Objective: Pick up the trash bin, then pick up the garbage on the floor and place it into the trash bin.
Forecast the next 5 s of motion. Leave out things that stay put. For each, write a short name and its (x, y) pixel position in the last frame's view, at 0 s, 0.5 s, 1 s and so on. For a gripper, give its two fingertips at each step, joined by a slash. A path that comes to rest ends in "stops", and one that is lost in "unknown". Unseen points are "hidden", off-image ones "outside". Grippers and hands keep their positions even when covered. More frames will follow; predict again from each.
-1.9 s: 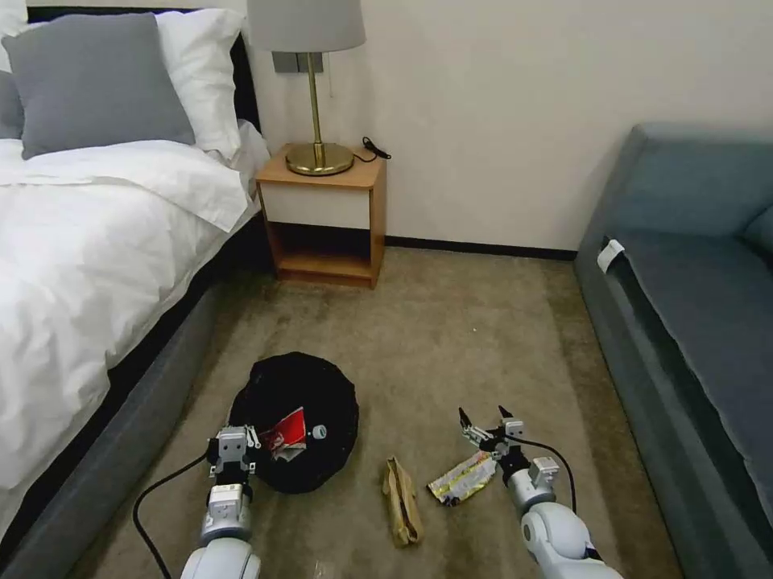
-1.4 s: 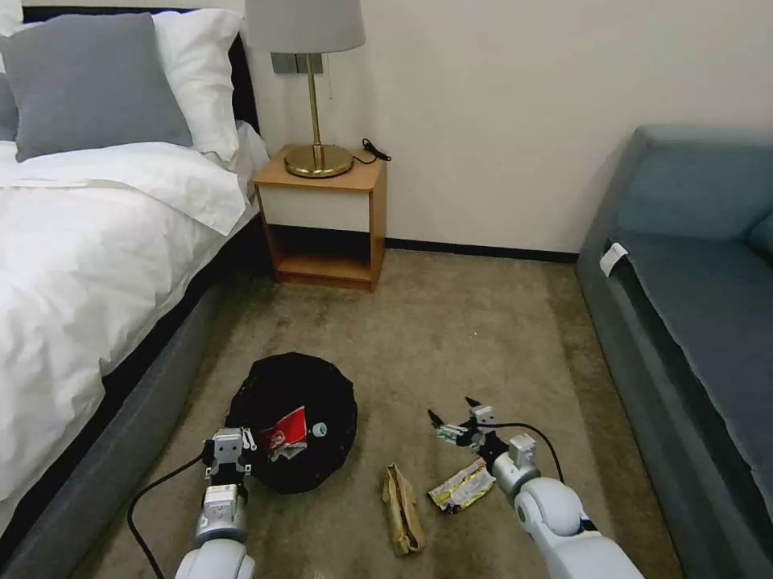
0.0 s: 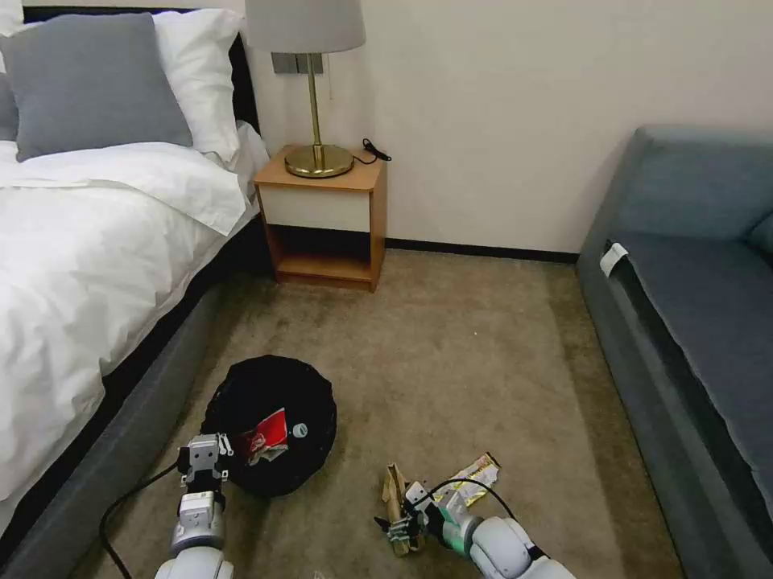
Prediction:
trash bin with black liner: (269, 426) (271, 426) (267, 427) (264, 427) (266, 428) (273, 427) (280, 429) (286, 431) (291, 427) stops
crumpled brown paper bag: (402, 510) (401, 511) (402, 512) (407, 505) (413, 475) (412, 418) (370, 393) (324, 384) (304, 402) (299, 415) (291, 424)
yellow and silver snack wrapper: (465, 482) (465, 482) (465, 482) (465, 482) (466, 478) (464, 465) stops
robot's left gripper: (212, 417)/(215, 417) (215, 417)/(217, 417) (213, 415)/(215, 415) (209, 414)/(212, 414) (210, 412)/(213, 412) (213, 413)/(215, 413) (224, 414)/(226, 414) (233, 415)/(236, 415) (236, 410)/(239, 410) stops
robot's right gripper: (406, 486)/(378, 520) (409, 490)/(385, 518) (402, 498)/(393, 509) (402, 499)/(402, 499) (410, 471)/(410, 471) (415, 431)/(415, 431) (387, 371)/(387, 371) (323, 372)/(322, 372) (297, 393)/(297, 393) (309, 398)/(298, 402) (333, 393)/(299, 409)

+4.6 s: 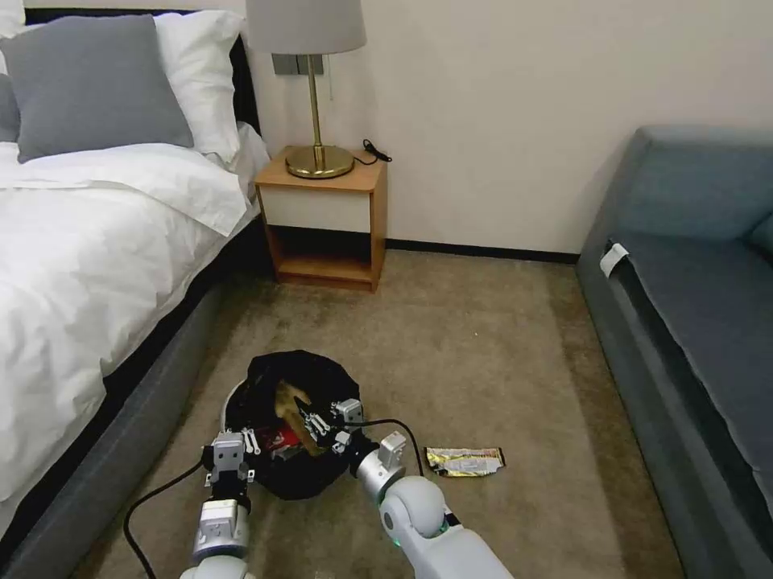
crumpled brown paper bag: (298, 417) (289, 426) (285, 427) stops
robot's right gripper: (313, 397)/(297, 404) (340, 392)/(303, 409) (392, 396)/(356, 418) (432, 415)/(400, 439) (470, 428)/(442, 455) (484, 443)/(458, 473) (490, 448)/(464, 476) (481, 454)/(461, 478) (474, 460)/(460, 476) (465, 469)/(464, 470) (464, 469)/(464, 469)

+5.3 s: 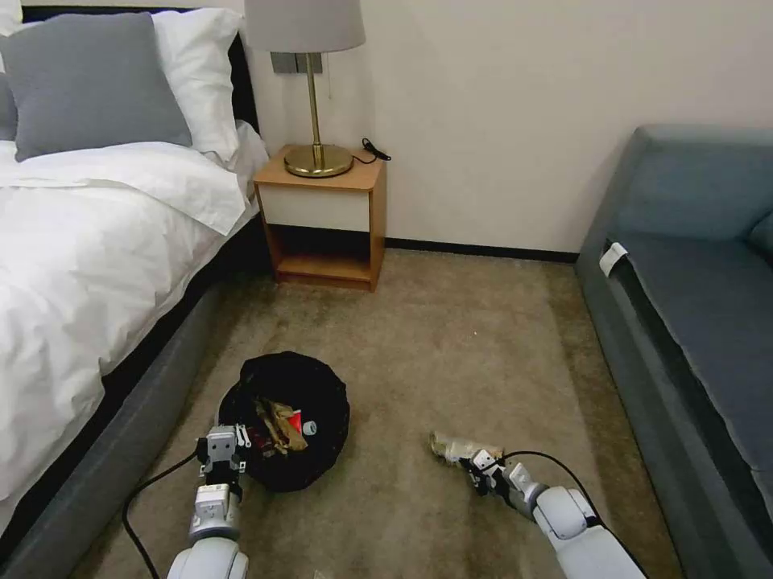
yellow and silver snack wrapper: (466, 452) (462, 442) (460, 435) (460, 435) (460, 435) (460, 435) (460, 435) (460, 435) (457, 436) (454, 434) (452, 428)
robot's right gripper: (463, 464)/(463, 464) (461, 460)/(461, 460) (468, 449)/(461, 456) (481, 442)/(460, 466) (487, 442)/(463, 469) (490, 442)/(466, 468) (490, 442)/(466, 467) (492, 444)/(469, 468) (486, 452)/(472, 466) (484, 463)/(479, 468) (483, 459)/(483, 459)

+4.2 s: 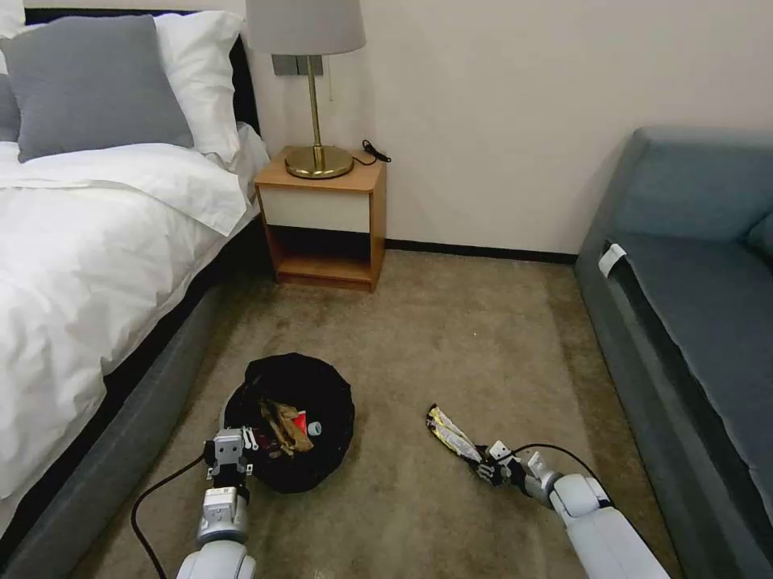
trash bin with black liner: (287, 422) (287, 423) (286, 423) (285, 423) (294, 422) (304, 421) (311, 420) (316, 422) stops
crumpled brown paper bag: (286, 428) (285, 428) (283, 428) (281, 428) (291, 426) (301, 424) (309, 423) (313, 425) stops
yellow and silver snack wrapper: (455, 437) (453, 431) (451, 426) (449, 421) (412, 392) (375, 363) (345, 358) (327, 390) (331, 401) (337, 405) (334, 408)
robot's left gripper: (239, 410)/(241, 410) (238, 409)/(240, 409) (235, 409)/(238, 409) (233, 409)/(235, 409) (238, 407)/(241, 407) (251, 405)/(253, 405) (255, 400)/(257, 400) (265, 404)/(268, 404) stops
robot's right gripper: (484, 456)/(474, 467) (482, 465)/(482, 466) (482, 453)/(482, 453) (475, 432)/(475, 432) (464, 395)/(464, 395) (409, 358)/(409, 358) (359, 373)/(359, 373) (336, 409)/(336, 409) (358, 416)/(358, 416) (371, 402)/(355, 415) (381, 377)/(347, 404)

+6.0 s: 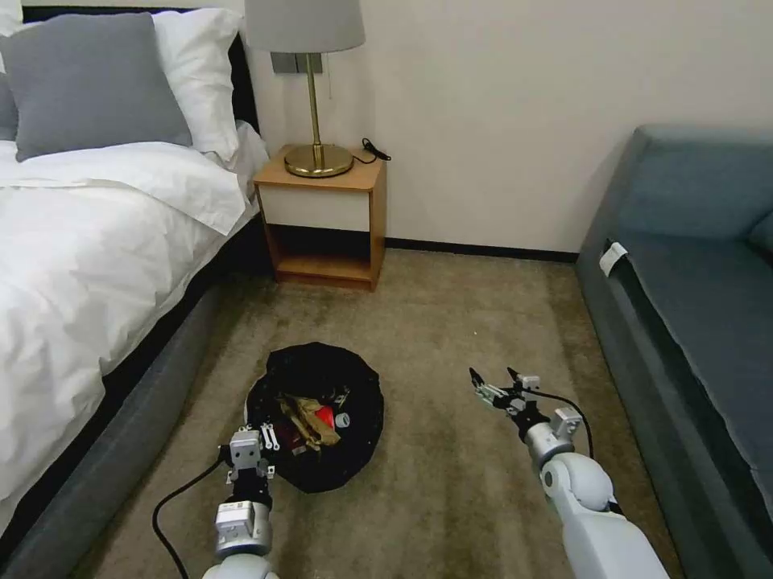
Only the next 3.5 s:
trash bin with black liner: (315, 417) (312, 401) (316, 377) (318, 365) (319, 375) stops
crumpled brown paper bag: (308, 421) (308, 409) (318, 393) (327, 380) (331, 379) (335, 373) stops
yellow and silver snack wrapper: (327, 404) (322, 389) (326, 369) (327, 356) (319, 363) stops
robot's left gripper: (259, 403)/(261, 403) (254, 396)/(256, 395) (257, 381)/(259, 380) (266, 375)/(268, 373) (270, 389)/(271, 388) (256, 394)/(275, 377) (225, 385)/(274, 367) (236, 386)/(292, 383)
robot's right gripper: (511, 373)/(475, 373) (535, 389)/(497, 386) (545, 392)/(507, 388) (541, 393)/(504, 389) stops

